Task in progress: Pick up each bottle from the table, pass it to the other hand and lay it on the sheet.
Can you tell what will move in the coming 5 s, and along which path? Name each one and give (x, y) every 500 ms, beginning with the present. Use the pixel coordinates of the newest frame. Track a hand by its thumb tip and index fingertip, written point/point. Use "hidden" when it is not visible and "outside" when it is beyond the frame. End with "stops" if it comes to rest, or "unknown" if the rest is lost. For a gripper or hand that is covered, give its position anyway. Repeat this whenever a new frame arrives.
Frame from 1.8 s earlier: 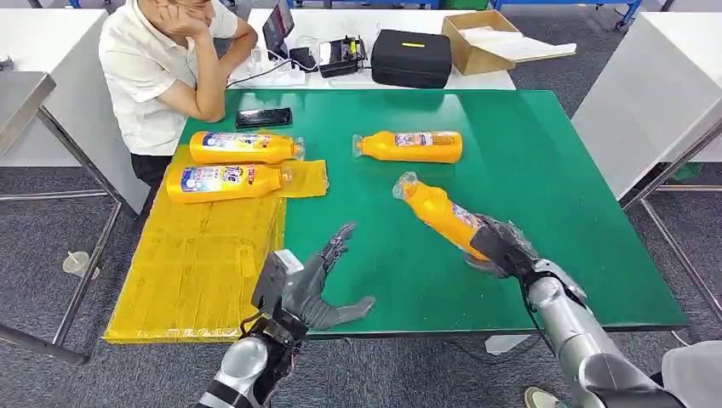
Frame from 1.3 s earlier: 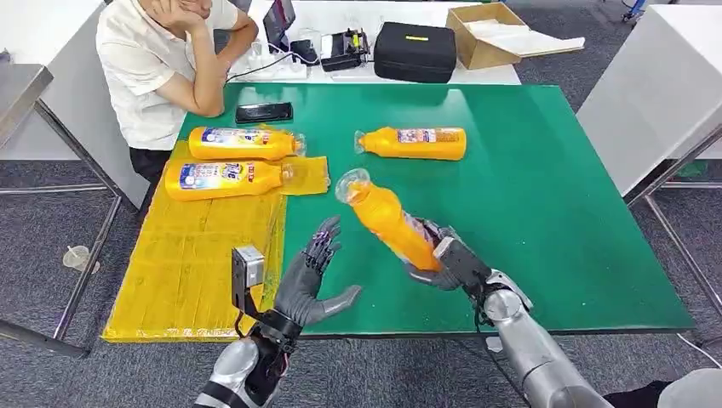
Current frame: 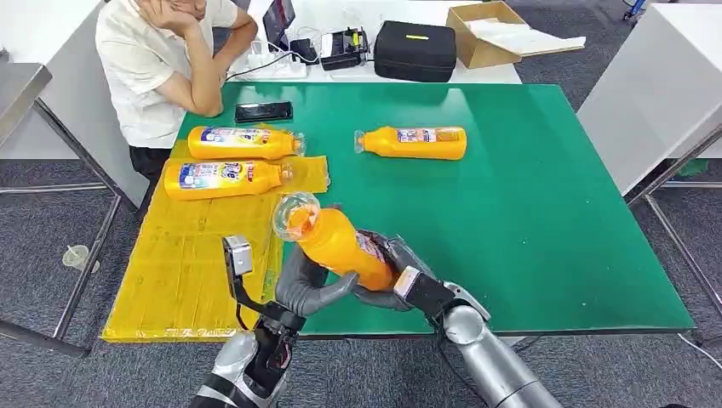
orange detergent bottle: (342, 247) (337, 245) (333, 244) (329, 243) (326, 241) (328, 241) (303, 237) (279, 233) (279, 233) (271, 237) (254, 245)
left robot hand: (357, 276)/(325, 212) (354, 270)/(321, 213) (351, 264)/(317, 214) (345, 262)/(315, 215) (342, 258)/(315, 211) (348, 259)/(326, 204) (327, 254)/(302, 206) (302, 248)/(277, 209) (292, 248)/(293, 206) (283, 251)/(296, 211) (275, 258)/(284, 223)
right robot hand: (353, 290)/(361, 232) (348, 291)/(359, 236) (343, 293)/(358, 240) (340, 301)/(355, 242) (333, 306)/(348, 230) (342, 298)/(363, 217) (383, 273)/(416, 203) (420, 249)/(464, 192) (419, 251)/(463, 193) (415, 252)/(459, 195) (410, 254)/(452, 197)

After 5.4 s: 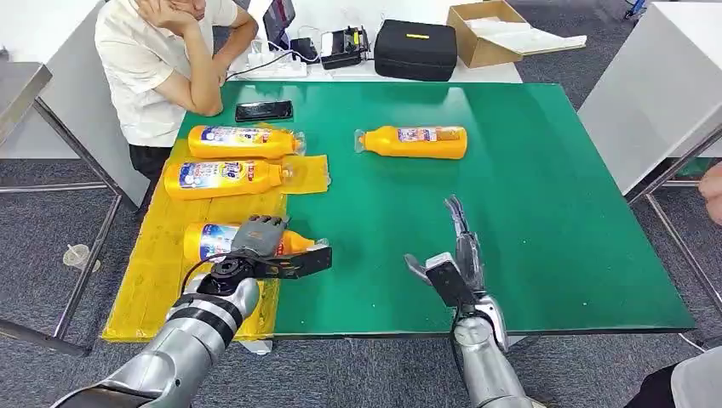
orange detergent bottle: (253, 243) (254, 241) (255, 238) (256, 235) (255, 234) (255, 234) (255, 234) (254, 234) (248, 231) (239, 215) (232, 202)
orange detergent bottle: (412, 142) (412, 142) (412, 142) (412, 142) (412, 142) (419, 191) (428, 241) (437, 246) (436, 242) stops
left robot hand: (275, 256)/(285, 219) (284, 257)/(294, 216) (297, 256)/(304, 210) (313, 254)/(315, 200) (350, 273)/(341, 205) (358, 285)/(341, 209) (358, 292)/(336, 211) (366, 296)/(343, 213) (370, 298)/(350, 215) stops
right robot hand: (406, 256)/(447, 200) (405, 257)/(444, 201) (405, 260)/(443, 204) (406, 263)/(443, 207) (422, 266)/(461, 210) (441, 275)/(473, 218) (454, 282)/(479, 224) (446, 274)/(469, 218) (432, 263)/(448, 211) stops
human hand on the left: (146, 10)/(138, 0) (146, 11)/(138, 1) (159, 11)/(152, 1) (182, 10)/(173, 1) (330, 103)/(331, 118) (369, 173)/(367, 194) (375, 219)/(366, 240) (364, 216)/(361, 239) (296, 219)/(294, 240) (286, 204)/(283, 223) (278, 190)/(274, 209)

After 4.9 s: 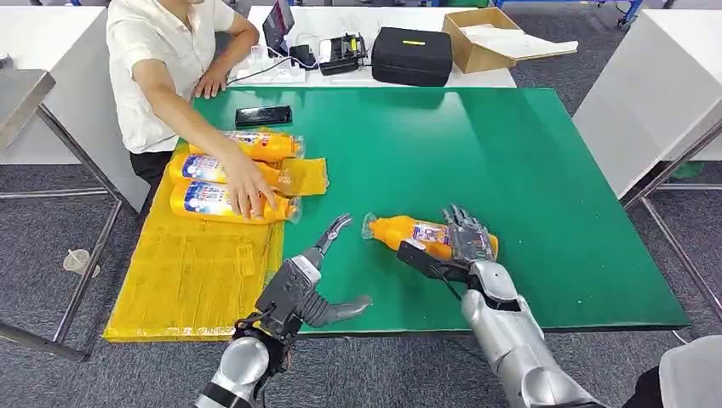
orange detergent bottle: (433, 239) (438, 242) (439, 236) (425, 238) (411, 225) (389, 221) (342, 224) (327, 231) (329, 235) (332, 237) (335, 238)
left robot hand: (371, 300)/(351, 216) (371, 300)/(351, 217) (374, 302)/(354, 218) (375, 299)/(353, 215) (364, 287)/(337, 210) (357, 280)/(331, 208) (356, 269)/(329, 204) (357, 261)/(332, 197) (358, 258)/(329, 200) (359, 255)/(321, 206) (363, 256)/(317, 215)
right robot hand: (429, 258)/(444, 210) (438, 261)/(449, 222) (445, 261)/(454, 222) (432, 272)/(444, 225) (415, 261)/(430, 214) (393, 256)/(407, 206) (359, 268)/(364, 209) (346, 278)/(348, 217) (342, 282)/(351, 222) (338, 287)/(356, 227) (339, 302)/(362, 224)
human hand on the left: (279, 192)/(275, 210) (277, 181)/(271, 204) (246, 69)/(249, 80) (217, 44)/(221, 54) (218, 50)/(219, 63) (221, 47)/(221, 61) (225, 44)/(228, 56) stops

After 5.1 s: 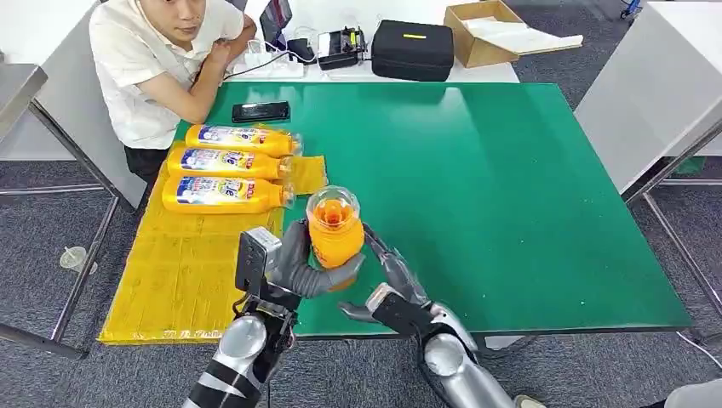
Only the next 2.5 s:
orange detergent bottle: (335, 238) (310, 229) (275, 241) (257, 252) (250, 250) (245, 249)
left robot hand: (363, 256)/(317, 216) (334, 249)/(303, 201) (288, 258)/(296, 211) (275, 269)/(289, 230) (270, 267)/(282, 231) (272, 263)/(278, 216)
right robot hand: (340, 305)/(363, 223) (387, 317)/(413, 245) (402, 304)/(435, 236) (401, 286)/(440, 218) (382, 278)/(417, 212) (379, 280)/(413, 214)
second person's hand: outside outside outside (676, 137)/(661, 155) (632, 150)/(620, 167) (637, 145)/(626, 163)

